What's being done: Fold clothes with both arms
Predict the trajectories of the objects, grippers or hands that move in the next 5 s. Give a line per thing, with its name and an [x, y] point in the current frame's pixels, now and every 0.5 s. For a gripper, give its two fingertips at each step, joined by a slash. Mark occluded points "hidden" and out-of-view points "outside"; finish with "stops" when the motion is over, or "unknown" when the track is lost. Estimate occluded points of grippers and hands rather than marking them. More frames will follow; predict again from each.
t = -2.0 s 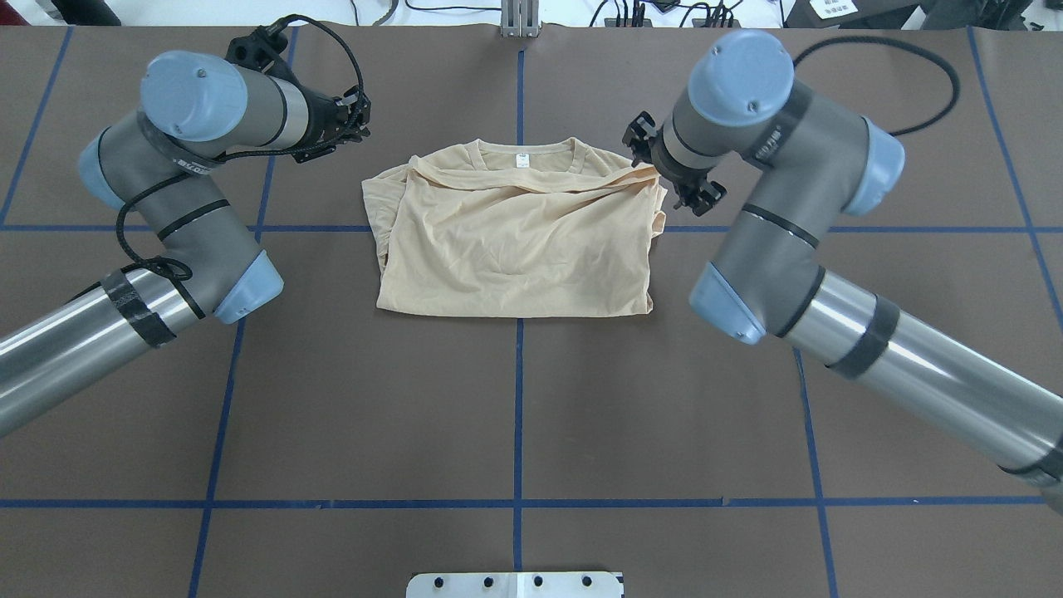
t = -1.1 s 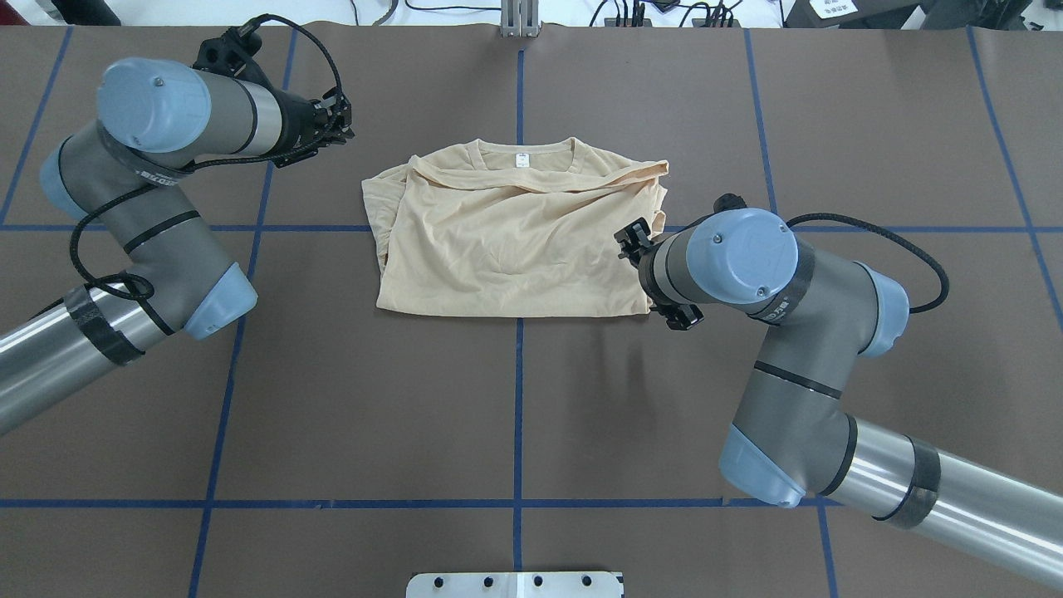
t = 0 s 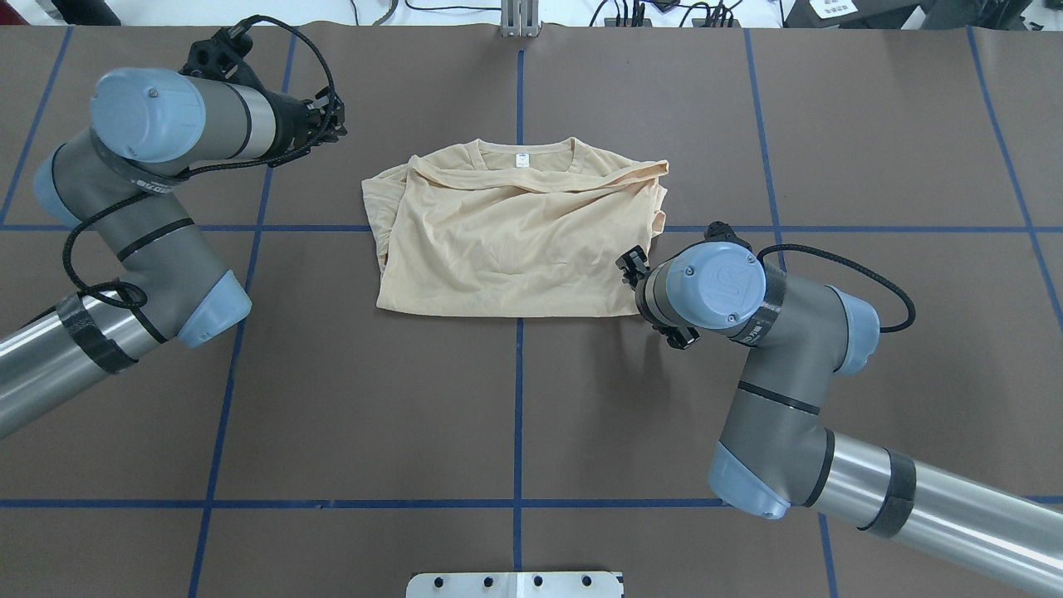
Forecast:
cream T-shirt: [515, 233] [515, 233] [517, 236] [535, 292] [558, 364] [570, 400] stops
robot's left gripper: [336, 136]/[343, 130] [334, 139]/[341, 133] [338, 138]/[345, 133] [355, 146]/[363, 140] [367, 161]/[375, 155] [368, 194]/[376, 188] [384, 306]/[395, 299] [402, 366]/[414, 359] stops
robot's right gripper: [628, 280]/[655, 320] [630, 288]/[643, 307] [634, 300]/[634, 301] [636, 395]/[636, 396] [617, 534]/[618, 535] [612, 486]/[652, 532] [657, 321]/[711, 378] [696, 261]/[753, 311] [702, 261]/[758, 310] [702, 261]/[757, 310] [695, 259]/[749, 306]

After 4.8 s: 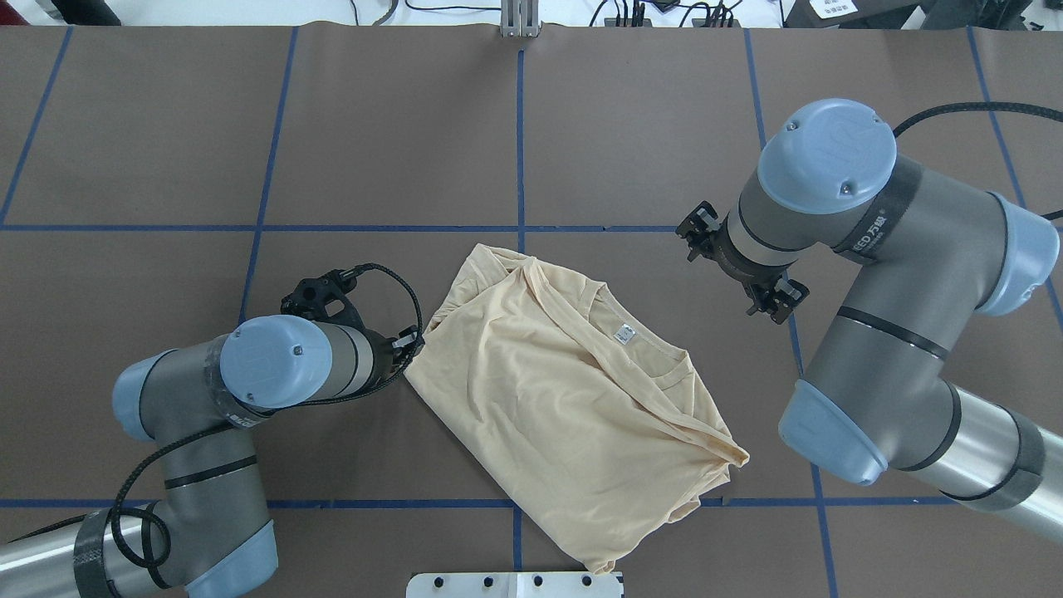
cream T-shirt: [570, 400] [570, 400] [570, 400] [570, 400] [568, 397] [532, 356] [499, 300] [486, 272] stops
robot's left gripper: [393, 365]/[409, 356] [395, 369]/[411, 361] [397, 370]/[410, 363] [404, 366]/[405, 366] [407, 338]/[408, 337] [410, 243]/[411, 242] [434, 150]/[434, 150] [407, 111]/[425, 106] [365, 138]/[396, 129] [320, 168]/[350, 160] [312, 173]/[343, 164]
robot's right gripper: [697, 259]/[751, 307] [696, 259]/[750, 306] [697, 259]/[750, 306] [697, 260]/[751, 307] [699, 255]/[753, 302] [705, 250]/[758, 298] [711, 245]/[763, 294] [692, 231]/[742, 279] [657, 218]/[705, 264] [596, 250]/[644, 297] [548, 313]/[581, 370]

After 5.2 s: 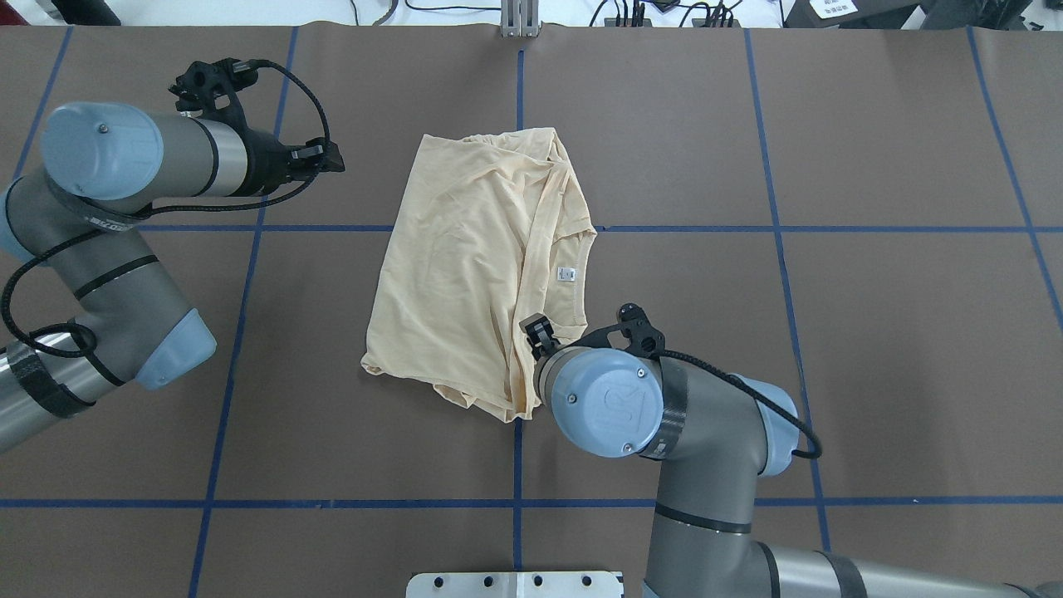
cream T-shirt: [483, 271] [483, 271] [483, 271] [483, 271] [484, 272] [496, 283] [504, 288] stops
robot's left gripper: [312, 173]/[343, 164] [314, 171]/[345, 162] [315, 171]/[347, 162] [316, 172]/[349, 162] [316, 173]/[349, 163] [332, 188]/[364, 173] [386, 310]/[423, 282] [394, 410]/[442, 372] [397, 423]/[434, 387] [400, 419]/[430, 388] [406, 416]/[429, 392]
robot's right gripper: [538, 343]/[569, 400] [528, 371]/[556, 425] [523, 377]/[547, 423] [525, 384]/[541, 416] [531, 399]/[531, 401] [566, 404]/[567, 406] [586, 405]/[587, 407] stops

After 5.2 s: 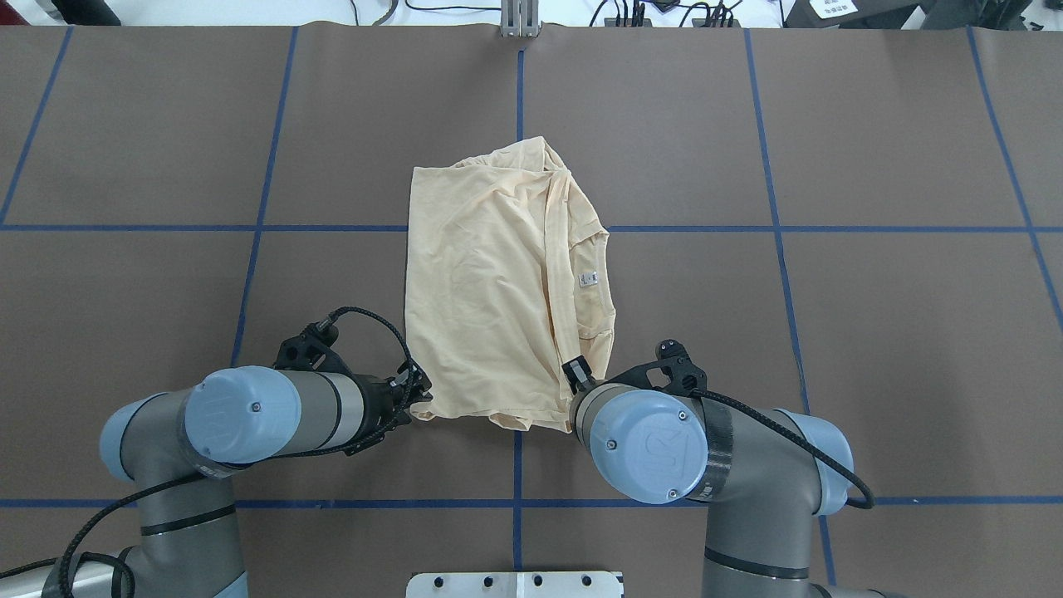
cream T-shirt: [505, 289] [505, 289] [505, 289] [508, 296] [511, 306] [515, 326] [517, 307] [517, 292] [513, 279] [503, 265] [498, 261]
robot's left gripper: [408, 416]/[429, 394] [411, 416]/[429, 397] [419, 407]/[421, 406] [420, 405]/[420, 405] [422, 408]/[422, 408] [425, 424]/[425, 423] [414, 363]/[414, 363] [404, 280]/[405, 279] [409, 231]/[409, 231] [411, 185]/[412, 184] [378, 143]/[409, 118]
robot's right gripper: [587, 402]/[588, 404] [586, 402]/[587, 404] [587, 400]/[588, 402] [588, 397]/[589, 399] [602, 406]/[603, 408] [603, 437]/[604, 439] [627, 372]/[628, 374] [613, 288]/[614, 290] [594, 241]/[595, 243] [590, 200]/[596, 209] [581, 134]/[610, 172]

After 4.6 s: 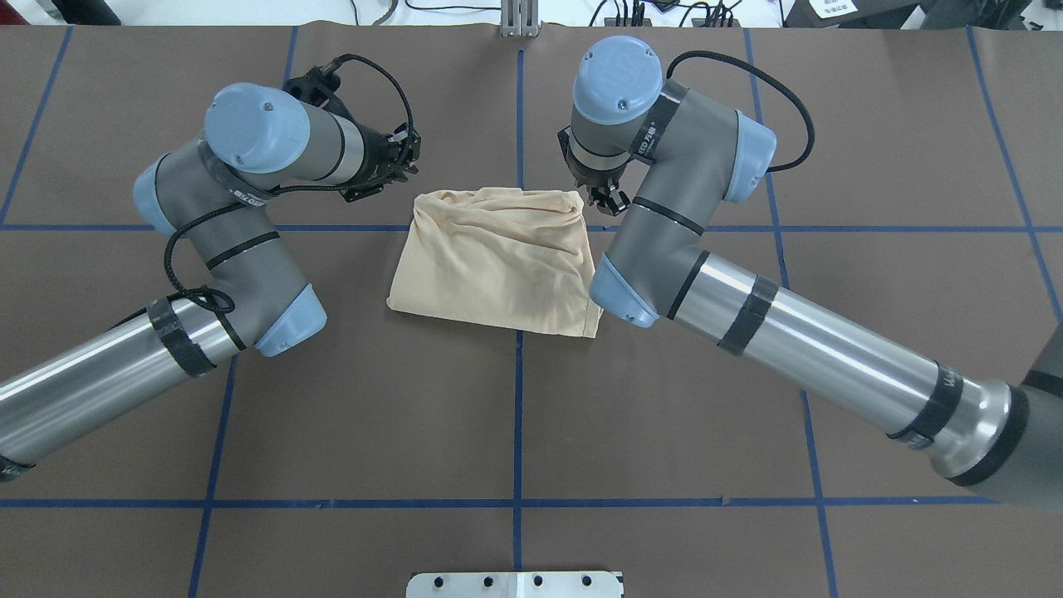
robot's left gripper: [408, 171]/[412, 168] [368, 141]/[410, 108] [314, 151]/[367, 133] [171, 148]/[231, 159] outside/[23, 165] outside outside outside outside outside outside
robot's right gripper: [583, 181]/[595, 198] [581, 124]/[616, 169] [696, 105]/[745, 143] [883, 103]/[944, 128] [1048, 118]/outside outside outside outside outside outside outside

